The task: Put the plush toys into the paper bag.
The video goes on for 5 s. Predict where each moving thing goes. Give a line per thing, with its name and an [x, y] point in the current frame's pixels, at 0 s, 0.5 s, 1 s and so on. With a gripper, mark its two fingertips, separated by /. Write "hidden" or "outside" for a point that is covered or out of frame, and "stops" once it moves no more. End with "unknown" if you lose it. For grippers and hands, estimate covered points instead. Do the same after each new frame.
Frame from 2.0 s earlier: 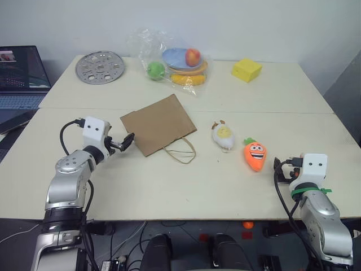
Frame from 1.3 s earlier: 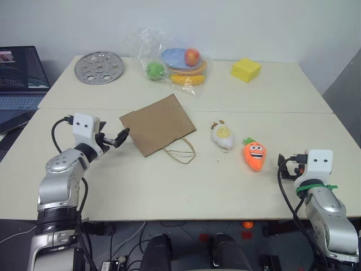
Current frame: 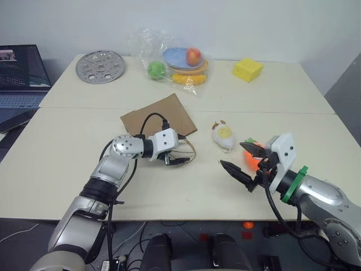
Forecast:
brown paper bag: [159, 125] [159, 124] [160, 123] [158, 126] [159, 133] [156, 112] [161, 116] stops
white and yellow egg plush: [223, 135] [223, 135] [223, 135] [223, 135] [220, 135] [220, 135] [220, 135] [220, 135] [219, 135] [220, 134] [216, 132]
left gripper: [186, 138]/[190, 159] [182, 121]/[184, 132] [179, 107]/[180, 110] [180, 108]/[181, 111] [166, 88]/[168, 90] [141, 43]/[143, 46] [163, 86]/[164, 90] [165, 90]/[167, 93] stops
right gripper: [220, 161]/[239, 143] [215, 150]/[232, 136] [204, 135]/[215, 126] [168, 125]/[173, 121] [171, 141]/[178, 135] [173, 135]/[179, 129] [169, 129]/[176, 122] [191, 125]/[207, 116] [207, 133]/[227, 125] [214, 141]/[228, 134] [217, 139]/[223, 135]

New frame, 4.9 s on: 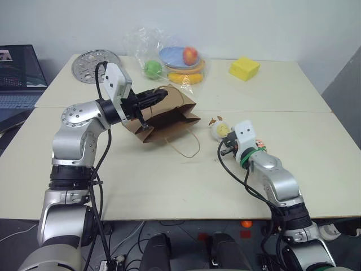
white and yellow egg plush: [222, 132] [194, 130] [172, 124] [164, 120] [165, 122] [166, 124] stops
orange carrot plush: [252, 154] [252, 154] [252, 154] [252, 154] [252, 154] [252, 154] [252, 154] [252, 154] [239, 148] [208, 137] [185, 125]
left gripper: [166, 90]/[168, 93] [171, 90]/[173, 92] [178, 91]/[179, 94] [182, 93]/[184, 96] [182, 94]/[184, 97] [181, 95]/[182, 98] [181, 97]/[182, 100] [181, 97]/[182, 100] [180, 97]/[182, 100] [182, 98]/[184, 101] [184, 99]/[185, 101]
right gripper: [222, 139]/[228, 135] [197, 137]/[201, 133] [174, 128]/[178, 123] [161, 123]/[170, 115] [157, 127]/[172, 114] [188, 131]/[207, 119] [224, 143]/[245, 133] [239, 158]/[259, 153] [238, 160]/[249, 157] [212, 149]/[219, 146] [192, 136]/[196, 131]

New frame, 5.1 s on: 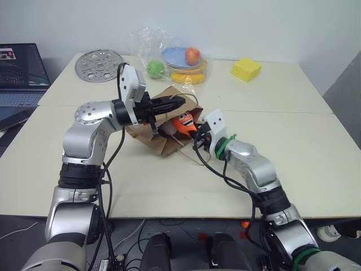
white and yellow egg plush: [166, 125] [165, 125] [165, 125] [166, 123] [167, 121] [168, 117] hidden hidden hidden hidden hidden
orange carrot plush: [183, 123] [177, 120] [179, 124] [180, 118] [180, 112] [177, 102] [166, 107] stops
left gripper: [184, 99]/[186, 102] [185, 100]/[186, 103] [185, 99]/[186, 102] [182, 86]/[184, 89] [180, 72]/[181, 75] [178, 60]/[180, 63] [151, 80]/[153, 82] [122, 91]/[136, 101] [129, 125]/[152, 136] [140, 132]/[162, 142] [149, 127]/[162, 132]
right gripper: [190, 133]/[194, 127] [179, 132]/[187, 121] [186, 143]/[202, 129] [190, 136]/[202, 126] [195, 128]/[202, 122] [196, 111]/[199, 108] [169, 112]/[172, 110] [172, 124]/[181, 104] [191, 119]/[201, 94] [201, 126]/[212, 101] [206, 129]/[219, 105]

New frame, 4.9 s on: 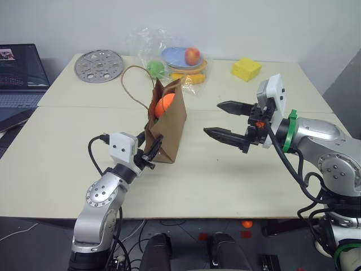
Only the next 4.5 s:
brown paper bag: [166, 123] [170, 117] [194, 119] [194, 117] [190, 121] [189, 121] [190, 120] [199, 115] [220, 112] [222, 141]
orange carrot plush: [165, 107] [174, 101] [208, 114] hidden hidden hidden hidden hidden hidden hidden
left gripper: [148, 130]/[162, 135] [153, 117]/[159, 120] [182, 106]/[185, 109] [169, 107]/[172, 110] [160, 114]/[167, 122] [163, 113]/[175, 127] [171, 116]/[180, 125] [181, 115]/[184, 117] [197, 110]/[199, 112] [202, 133]/[205, 136]
right gripper: [204, 129]/[217, 105] [213, 129]/[227, 106] [265, 114]/[281, 93] [275, 119]/[293, 100] [259, 119]/[276, 102] [256, 118]/[273, 101] [258, 118]/[274, 100] [266, 115]/[283, 96] [297, 110]/[312, 88] [287, 129]/[298, 106]

